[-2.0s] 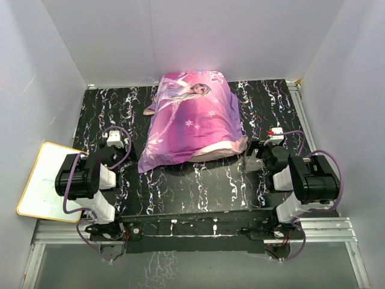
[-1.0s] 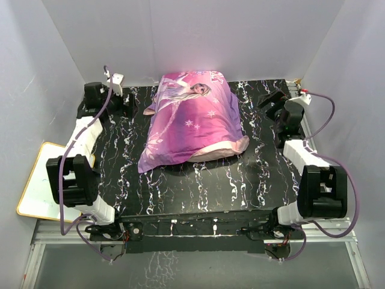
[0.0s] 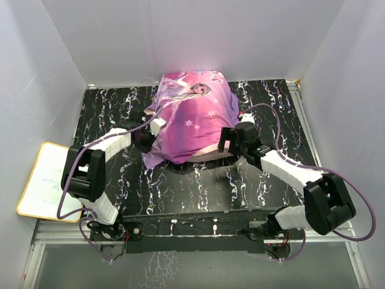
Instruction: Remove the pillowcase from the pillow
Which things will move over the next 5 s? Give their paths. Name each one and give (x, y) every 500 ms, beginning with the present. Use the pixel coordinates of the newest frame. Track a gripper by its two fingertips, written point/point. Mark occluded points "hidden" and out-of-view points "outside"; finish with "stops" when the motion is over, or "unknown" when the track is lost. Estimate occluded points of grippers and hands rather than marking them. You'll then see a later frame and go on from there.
pink and purple pillowcase: (192, 120) (190, 121) (183, 124) (184, 125) (185, 125) (184, 124) (182, 121) (178, 117) (172, 117) (171, 116) (164, 111)
robot's left gripper: (149, 150)/(150, 150) (134, 136)/(147, 143) (154, 139)/(164, 153) (159, 157)/(163, 166) (156, 157)/(156, 157) (154, 156)/(155, 156) (150, 146)/(159, 160) (155, 146)/(166, 160) (146, 148)/(147, 148) (130, 139)/(131, 140) (110, 118)/(111, 118)
robot's right gripper: (219, 145)/(239, 147) (228, 140)/(246, 142) (201, 154)/(203, 154) (190, 150)/(202, 150) (199, 172)/(216, 171) (191, 177)/(202, 174) (187, 155)/(188, 155) (167, 132)/(168, 132) (176, 119)/(189, 120) (217, 123)/(232, 128) (206, 129)/(220, 130)

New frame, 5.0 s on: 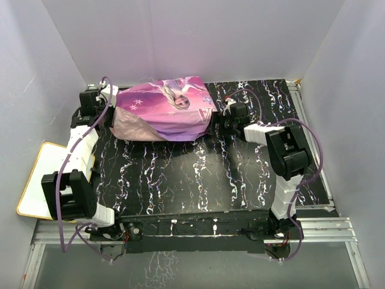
pink and purple pillowcase: (164, 111) (162, 105) (157, 106) (157, 106) (161, 111) (164, 115) (167, 117) (175, 117) (174, 119) stops
robot's left gripper: (110, 118)/(111, 119) (105, 96)/(106, 96) (100, 83)/(101, 84) (87, 59)/(89, 59) (113, 87)/(114, 87) (114, 76)/(119, 78) (132, 89)/(143, 95) (149, 125)/(149, 126) (123, 117)/(125, 119) (175, 94)/(184, 103) (191, 117)/(197, 121)
robot's right gripper: (206, 130)/(219, 131) (199, 128)/(212, 125) (204, 118)/(206, 117) (221, 94)/(222, 94) (220, 109)/(226, 111) (221, 88)/(237, 92) (215, 109)/(225, 112) (239, 107)/(240, 108) (250, 119)/(253, 120) (232, 92)/(249, 100) (209, 122)/(223, 130)

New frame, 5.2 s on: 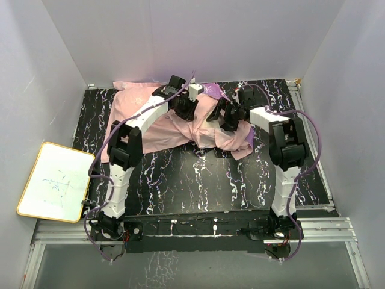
pink and purple pillowcase: (171, 119) (169, 118) (170, 116) (165, 126) (165, 129) (164, 131) (163, 131) (161, 131) (157, 134) (156, 138) (155, 141)
cream pillow with bear print: (186, 117) (182, 115) (180, 111) (170, 121) (172, 123) (172, 125) (176, 121) (177, 116) (171, 114) (170, 117) (169, 117)
robot's left gripper: (191, 119)/(194, 121) (187, 119)/(188, 119) (162, 85)/(173, 90) (174, 73)/(186, 81) (184, 92)/(190, 97) (182, 77)/(183, 78) (153, 69)/(154, 70) (154, 65)/(167, 72) (180, 55)/(190, 64) (174, 54)/(174, 55) (155, 45)/(168, 53)
robot's right gripper: (207, 120)/(219, 128) (202, 116)/(203, 117) (198, 104)/(199, 105) (185, 115)/(187, 115) (187, 118)/(188, 118) (188, 121)/(190, 120) (197, 117)/(199, 116) (194, 109)/(195, 109) (184, 107)/(185, 106) (184, 110)/(185, 109) (187, 113)/(188, 112)

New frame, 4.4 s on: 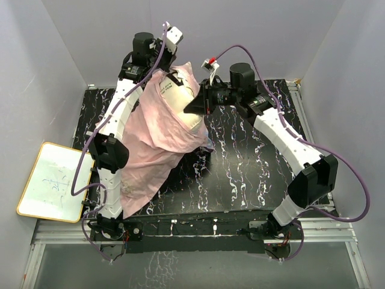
pink and purple pillowcase: (156, 138) (155, 140) (154, 142) (153, 143) (153, 144) (153, 144) (188, 131) (189, 121) (188, 122) (188, 119) (186, 111)
cream pillow with bear print: (170, 117) (169, 117) (169, 117) (169, 116) (168, 115) (167, 114) (207, 103) (211, 102) (212, 108) (211, 106) (212, 101)
robot's left gripper: (176, 57)/(177, 58) (163, 48)/(166, 50) (137, 46)/(154, 60) (158, 63)/(168, 75) (162, 67)/(167, 71) (156, 47)/(160, 50) (141, 79)/(157, 88) (147, 123)/(159, 135) (139, 147)/(149, 161) (142, 151)/(144, 152) (111, 114)/(111, 114)
robot's right gripper: (184, 109)/(185, 108) (186, 114)/(187, 113) (186, 109)/(187, 108) (185, 109)/(186, 108) (180, 111)/(181, 110) (173, 114)/(174, 112) (228, 84)/(229, 84) (232, 94)/(233, 94) (236, 105)/(237, 105) (233, 101)/(235, 101) (244, 85)/(245, 86)

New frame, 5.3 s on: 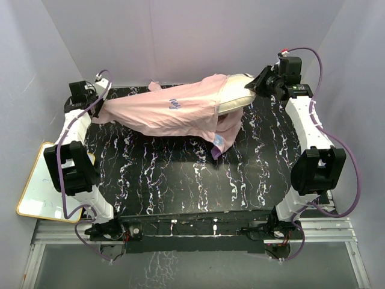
pink and purple pillowcase: (178, 112) (159, 106) (137, 92) (111, 87) (120, 92) (146, 103) (165, 115) (176, 120) stops
cream pillow with bear print: (214, 101) (228, 102) (238, 105) (249, 109) (240, 108) (234, 107) (239, 111) (243, 113) (244, 113) (244, 112) (242, 107)
robot's left gripper: (93, 109)/(94, 109) (65, 80)/(66, 80) (45, 48)/(46, 48) (3, 5)/(4, 5) (111, 11)/(112, 11) (174, 16)/(175, 17) (139, 67)/(140, 67) (127, 100)/(147, 109) (121, 143)/(140, 144) (113, 147)/(132, 145) (115, 147)/(134, 146)
robot's right gripper: (247, 86)/(249, 87) (277, 86)/(278, 88) (290, 91)/(291, 93) (300, 96)/(302, 98) (284, 106)/(286, 107) (274, 114)/(278, 117) (267, 113)/(285, 126) (285, 119)/(301, 136) (270, 141)/(288, 151) (259, 146)/(279, 150) (255, 139)/(275, 140)

